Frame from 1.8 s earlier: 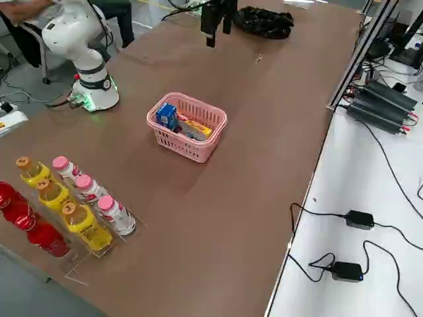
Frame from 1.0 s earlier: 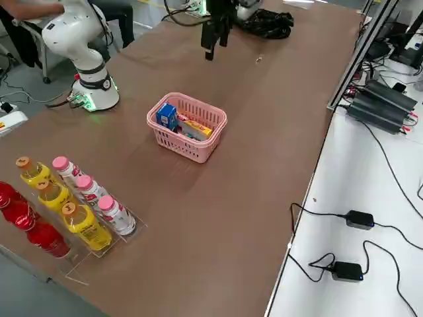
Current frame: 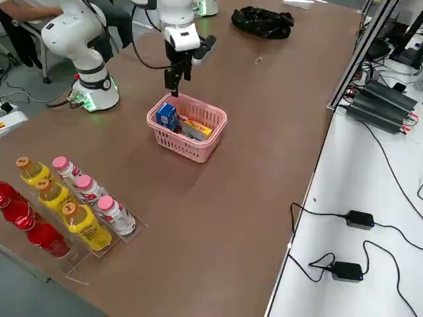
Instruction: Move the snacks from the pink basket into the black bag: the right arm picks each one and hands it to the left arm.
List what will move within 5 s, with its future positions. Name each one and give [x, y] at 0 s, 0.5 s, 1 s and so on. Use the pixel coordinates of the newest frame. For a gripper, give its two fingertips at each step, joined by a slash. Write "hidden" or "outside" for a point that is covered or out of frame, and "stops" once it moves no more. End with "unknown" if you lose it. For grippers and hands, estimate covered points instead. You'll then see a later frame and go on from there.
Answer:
robot's right gripper: [176, 95]/[187, 80] [168, 103]/[180, 88] [162, 108]/[173, 93] [159, 114]/[170, 99] [158, 118]/[168, 103] [158, 119]/[169, 104] [163, 119]/[173, 103] [165, 121]/[174, 106] [164, 122]/[174, 107] [165, 123]/[174, 108] [166, 123]/[174, 110]

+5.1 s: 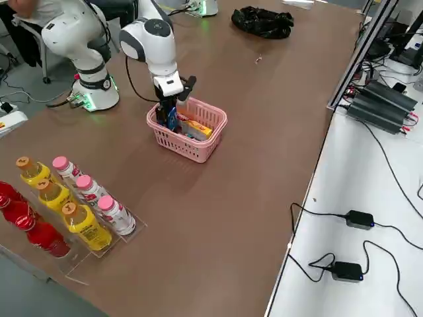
blue snack box: [167, 121] [168, 121] [168, 119] [169, 116] [170, 110] [174, 96] [187, 76] [207, 51] [235, 33] [254, 21] [267, 13]
robot's right gripper: [166, 123]/[173, 111] [168, 122]/[173, 113] [168, 121]/[172, 114] [169, 119]/[173, 111] [171, 109]/[175, 101] [175, 93]/[178, 85] [187, 71]/[190, 63] [207, 48]/[211, 39] [233, 36]/[237, 27] [257, 17]/[262, 7] [269, 10]/[274, 0]

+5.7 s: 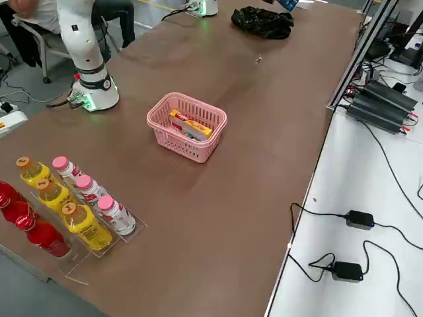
robot's left gripper: outside outside outside outside outside outside outside outside [274, 3]/outside [276, 7]/[271, 1] [278, 12]/[274, 7]
robot's right gripper: outside outside outside outside outside outside [277, 8]/outside [275, 27]/[280, 7] [261, 35]/[264, 17] [245, 50]/[246, 34] [217, 72]/[221, 55]

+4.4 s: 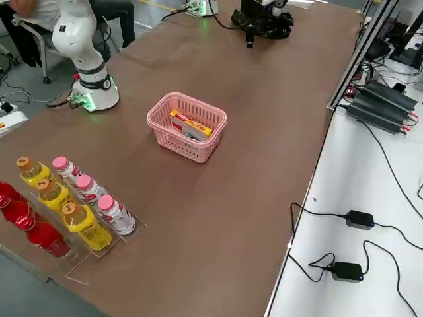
blue snack box: hidden hidden [274, 15] [272, 24] stops
robot's left gripper: [275, 6]/[270, 1] [278, 11]/[273, 6] [281, 13]/[275, 8] [283, 14]/[275, 7] [291, 0]/outside outside outside outside outside stops
robot's right gripper: [249, 47]/[251, 30] [221, 68]/[225, 51] [205, 84]/[211, 67] [197, 101]/[204, 85] [191, 111]/[198, 94] [184, 121]/[193, 105] [182, 128]/[192, 112] [185, 128]/[195, 114] [186, 128]/[195, 114] [184, 131]/[194, 118] [185, 131]/[193, 120]

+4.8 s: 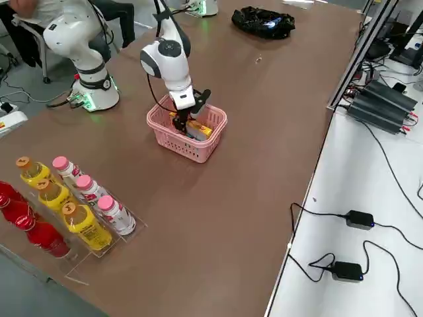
long yellow snack box: [190, 127] [190, 127] [190, 127] [189, 127] [189, 128] [188, 128] [188, 127] [189, 125] [190, 122] [192, 118] [190, 114]
robot's right gripper: [185, 131]/[193, 119] [184, 133]/[192, 121] [184, 134]/[192, 122] [184, 135]/[192, 124] [185, 135]/[192, 125] [186, 134]/[191, 127] [187, 132]/[190, 129] [190, 128]/[192, 124] [190, 121]/[193, 117] [190, 121]/[192, 117] [188, 117]/[190, 112]

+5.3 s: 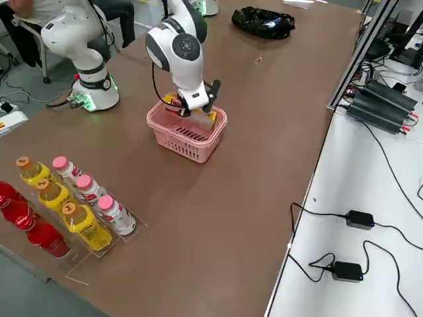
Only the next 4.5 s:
long yellow snack box: [190, 111] [203, 93] [217, 76] [232, 53] [248, 30] [263, 7] [267, 1] [266, 1] stops
robot's right gripper: [188, 114]/[190, 109] [196, 102]/[197, 97] [214, 80]/[214, 75] [234, 51]/[234, 45] [256, 22]/[256, 16] [267, 2]/outside outside outside outside outside

